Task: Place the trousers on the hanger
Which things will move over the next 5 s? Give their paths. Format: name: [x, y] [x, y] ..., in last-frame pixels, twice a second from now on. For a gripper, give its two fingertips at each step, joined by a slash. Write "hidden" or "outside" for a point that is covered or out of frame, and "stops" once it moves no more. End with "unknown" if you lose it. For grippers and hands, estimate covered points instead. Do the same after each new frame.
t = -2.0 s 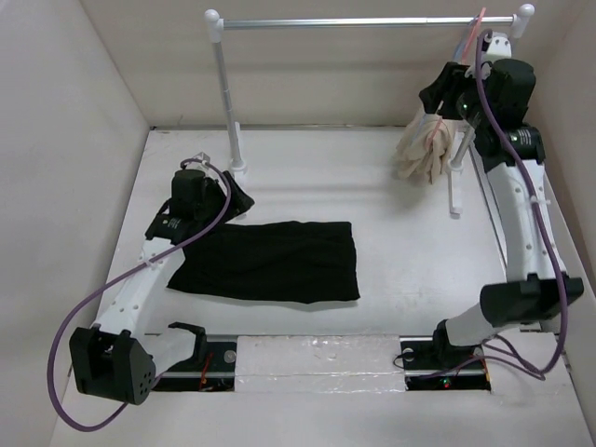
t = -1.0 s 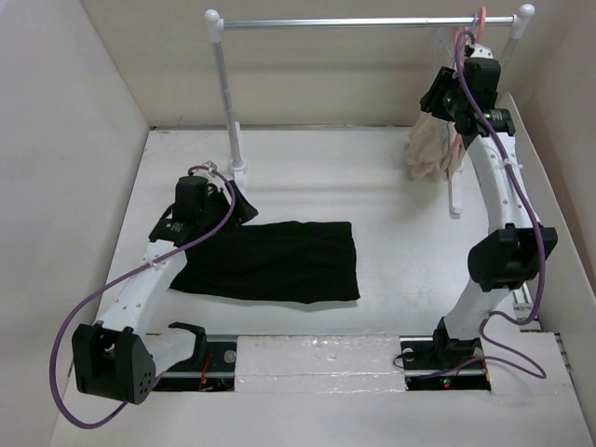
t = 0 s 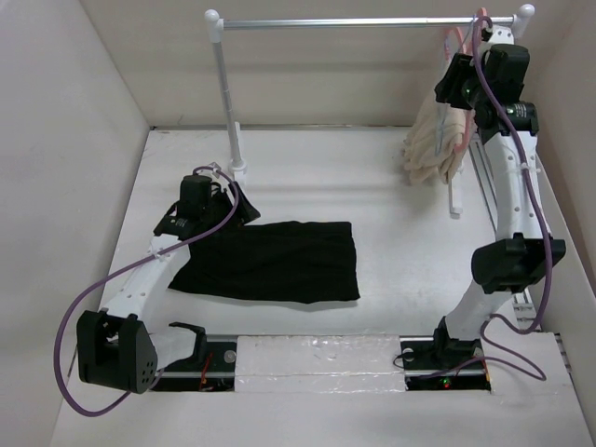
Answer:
blue wire hanger: [447, 89] [443, 88] [432, 72] [384, 162] [379, 187] [374, 193] [367, 204] [356, 238] [356, 268] [353, 269] [343, 265]
robot's left gripper: [239, 221]/[258, 214] [239, 221]/[258, 213] [253, 171]/[272, 163] [345, 145]/[375, 146] [339, 159]/[363, 156] [350, 161]/[363, 159] [352, 166]/[355, 165] [347, 207]/[350, 206] [343, 240]/[345, 240] [342, 242]/[344, 241] [333, 243]/[336, 242]
robot's right gripper: [437, 86]/[455, 89] [441, 94]/[441, 94] [433, 84]/[433, 84] [387, 166]/[387, 166] [376, 188]/[376, 188] [366, 194]/[366, 194] [363, 202]/[364, 202] [375, 224]/[395, 215] [365, 257]/[368, 256] [345, 266]/[357, 262] [349, 262]/[349, 262]

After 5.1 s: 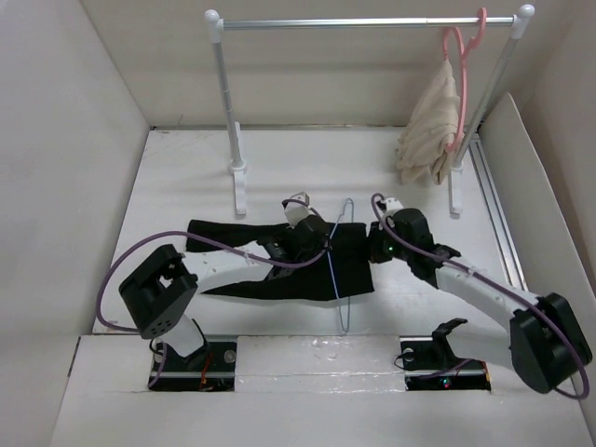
black trousers: [277, 261] [306, 258] [309, 258] [322, 244] [343, 218] [340, 209] [334, 180] [369, 151] [407, 133] [404, 140] [401, 140]
blue wire hanger: [341, 264] [310, 264] [299, 264] [314, 237] [335, 198] [334, 190] [346, 147] [384, 105] [421, 78] [426, 85] [424, 87]
robot's left gripper: [323, 240]/[326, 240] [293, 241]/[296, 240] [288, 238]/[290, 238] [302, 206]/[305, 205] [329, 156]/[332, 156] [330, 158]/[333, 158] [321, 132]/[365, 132] [241, 161]/[279, 154] [252, 204]/[289, 197] [257, 201]/[295, 194] [264, 182]/[304, 176]
robot's right gripper: [359, 249]/[359, 249] [388, 249]/[388, 249] [389, 254]/[389, 254] [361, 240]/[384, 230] [333, 223]/[354, 206] [318, 221]/[318, 221] [325, 180]/[325, 180] [384, 97]/[384, 97] [404, 94]/[404, 94] [405, 94]/[418, 102] [448, 85]/[479, 92]

